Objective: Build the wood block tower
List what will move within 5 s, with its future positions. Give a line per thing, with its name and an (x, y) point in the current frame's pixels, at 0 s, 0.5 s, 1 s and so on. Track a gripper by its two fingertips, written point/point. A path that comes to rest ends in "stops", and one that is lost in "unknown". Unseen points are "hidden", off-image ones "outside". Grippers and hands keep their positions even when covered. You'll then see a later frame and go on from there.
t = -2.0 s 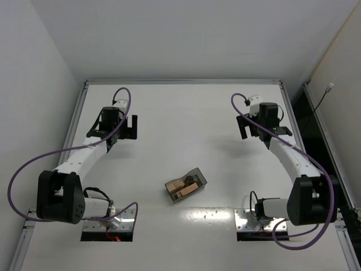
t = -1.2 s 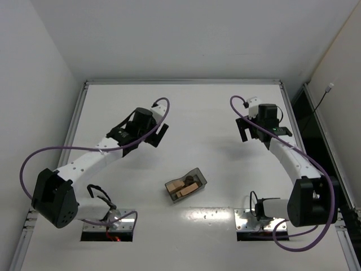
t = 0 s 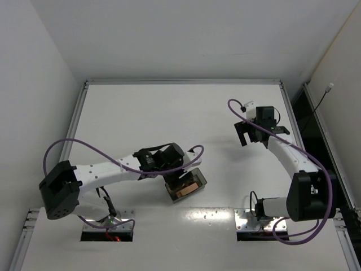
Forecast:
smoky transparent plastic bin: (186, 185) (186, 185) (185, 184) (178, 175) (164, 147) (154, 128) (156, 128) (158, 122) (155, 117) (145, 122) (130, 118)
long light wood plank: (187, 190) (187, 190) (187, 189) (181, 177) hidden hidden hidden hidden hidden (161, 145) (161, 145)
thick rectangular wood block: (177, 185) (177, 185) (177, 185) (170, 176) hidden hidden hidden hidden hidden (180, 140) (180, 140)
dark wood arch block: (190, 181) (190, 181) (190, 180) (182, 170) hidden hidden hidden hidden hidden (182, 130) (182, 130)
light wood cube: hidden (171, 187) (171, 187) (165, 178) hidden hidden hidden (156, 159) stops
robot's left gripper: (177, 175)/(182, 185) (184, 173)/(188, 182) (179, 171)/(183, 178) (177, 169)/(177, 169) (150, 126)/(150, 126) (151, 125)/(151, 125) (156, 123)/(156, 123) (160, 118)/(160, 118) (160, 98)/(160, 98) (141, 122)/(141, 122) (119, 114)/(119, 114)
robot's right gripper: (242, 139)/(259, 131) (242, 140)/(259, 132) (242, 141)/(259, 133) (242, 142)/(259, 134) (241, 145)/(258, 138) (243, 147)/(261, 140) (244, 147)/(262, 140) (244, 147)/(262, 140) (244, 147)/(262, 140) (239, 149)/(256, 141) (237, 152)/(253, 144)

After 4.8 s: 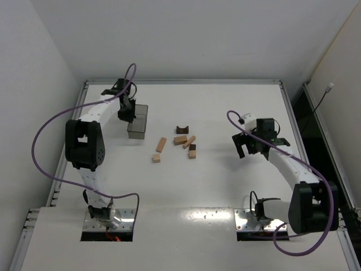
smoky transparent plastic bin: (138, 121) (119, 114) (108, 109) stops
long light wood plank: (161, 145) (161, 145) (161, 145) (161, 145) (161, 145) (161, 145) (161, 145) (161, 145) (161, 145) (161, 148) (160, 154)
long light wood plank: (190, 142) (190, 142) (190, 142) (190, 142) (190, 142) (190, 142) (190, 142) (190, 142) (190, 142) (190, 147) (189, 154)
thick rectangular wood block: (180, 140) (180, 140) (180, 140) (180, 140) (180, 140) (180, 140) (180, 140) (180, 140) (181, 142) (181, 151) (180, 160)
dark wood arch block: (182, 130) (182, 130) (182, 130) (182, 130) (182, 130) (182, 130) (182, 130) (182, 130) (182, 134) (178, 143) (173, 152)
dark wood cube: (193, 147) (193, 147) (193, 147) (193, 147) (193, 147) (193, 147) (193, 147) (193, 147) (193, 147) (196, 149) (200, 152)
robot's left gripper: (132, 122)/(132, 122) (106, 108)/(106, 108) (99, 112)/(106, 110) (94, 105)/(107, 101) (147, 94)/(147, 94) (166, 123)/(166, 123) (178, 127)/(178, 127) (180, 119)/(180, 119) (183, 128)/(183, 128) (179, 144)/(179, 144) (177, 164)/(177, 164)
robot's right gripper: (238, 151)/(254, 143) (237, 152)/(253, 144) (236, 152)/(252, 144) (235, 152)/(251, 144) (235, 147)/(249, 141) (218, 117)/(226, 117) (202, 120)/(204, 122) (190, 119)/(190, 119) (184, 126)/(184, 126) (185, 139)/(185, 139) (182, 156)/(182, 156)

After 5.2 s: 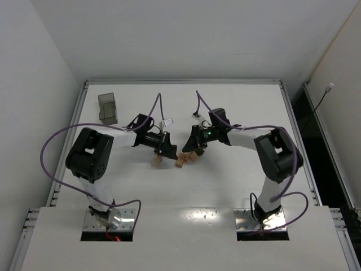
long light wood plank: (160, 154) (160, 154) (160, 154) (160, 154) (160, 153) (164, 148) (171, 139) hidden hidden (189, 169) (187, 149)
long light wood plank: (189, 154) (189, 154) (189, 154) (189, 154) (189, 154) (189, 154) (189, 154) (194, 161) (201, 169) (204, 172) (204, 172)
thick rectangular wood block: (180, 160) (180, 160) (180, 160) (180, 160) (180, 160) (180, 160) (180, 160) (180, 166) (180, 175) stops
dark wood arch block: (173, 152) (173, 152) (173, 152) (173, 152) (173, 152) (173, 152) (173, 152) (173, 155) (172, 160) stops
light wood cube: (194, 157) (194, 157) (194, 157) (194, 157) (194, 157) (194, 157) (194, 157) (199, 161) (206, 167) stops
robot's left gripper: (178, 159)/(178, 159) (158, 134)/(165, 136) (150, 148)/(160, 151) (154, 150)/(164, 153) (158, 155)/(164, 156) (163, 145)/(166, 146) (172, 136)/(174, 137) (185, 156)/(187, 158) (191, 171)/(193, 174) (192, 168)/(194, 171) (191, 140)/(194, 141)
robot's right gripper: (183, 151)/(183, 151) (206, 115)/(212, 110) (221, 123)/(230, 115) (222, 125)/(232, 117) (222, 126)/(232, 118) (220, 128)/(234, 117) (225, 127)/(242, 115) (237, 119)/(256, 109) (241, 118)/(261, 110) (241, 118)/(261, 110) (236, 122)/(255, 115)

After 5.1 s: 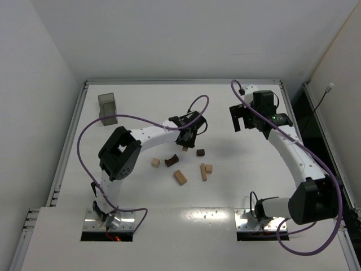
light wood cube: (209, 169) (209, 169) (209, 169) (209, 169) (209, 169) hidden (210, 168) (215, 165) stops
robot's left gripper: (187, 145)/(190, 146) (183, 148)/(186, 148) (177, 142)/(192, 143) (160, 118)/(178, 118) (105, 110)/(123, 104) (101, 112)/(119, 106) stops
robot's right gripper: (235, 124)/(254, 117) (231, 126)/(249, 120) (228, 129)/(245, 123) (221, 152)/(233, 140) (205, 171)/(209, 167) (193, 174)/(197, 172) (201, 172)/(205, 169) (204, 169)/(210, 166) (199, 168)/(207, 163) (200, 176)/(206, 172) (202, 173)/(203, 173)

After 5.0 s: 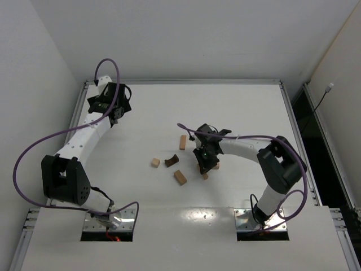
long light wood plank: (202, 171) (189, 134) (205, 138) (207, 145) (203, 149) (199, 147) (194, 145) (191, 144) (189, 143) stops
dark wood cube: hidden (201, 152) (201, 152) (201, 153) (199, 159) (195, 171) (192, 183) (190, 190) stops
robot's left gripper: (103, 115)/(121, 108) (107, 120)/(125, 113) (107, 118)/(125, 112) (108, 118)/(126, 112) (109, 118)/(127, 113) stops
robot's right gripper: (202, 173)/(203, 172) (189, 135)/(190, 134) (210, 139)/(210, 138) (208, 148)/(209, 148) (199, 160)/(199, 159) (192, 183)/(192, 183) (192, 153)/(192, 153) (193, 145)/(194, 146) (190, 143)/(190, 144) (190, 145)/(191, 146) (189, 143)/(194, 147)

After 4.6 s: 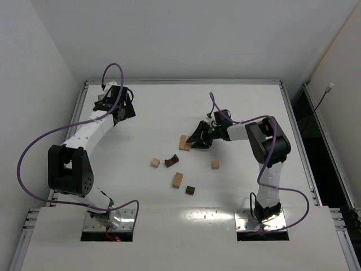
robot's left gripper: (110, 120)/(128, 114) (110, 120)/(128, 114) (110, 120)/(127, 114) (110, 120)/(127, 115) (110, 120)/(127, 115) (109, 120)/(127, 115) (125, 135)/(139, 133) (157, 151)/(169, 156) (162, 153)/(174, 158) (148, 150)/(161, 154) (150, 158)/(158, 161)
robot's right gripper: (188, 143)/(192, 147) (190, 143)/(195, 147) (190, 143)/(195, 147) (191, 138)/(197, 141) (187, 138)/(193, 141) (184, 138)/(190, 141) (200, 135)/(207, 137) (216, 137)/(223, 131) (223, 153)/(229, 146) (220, 165)/(226, 158) (216, 163)/(223, 157)

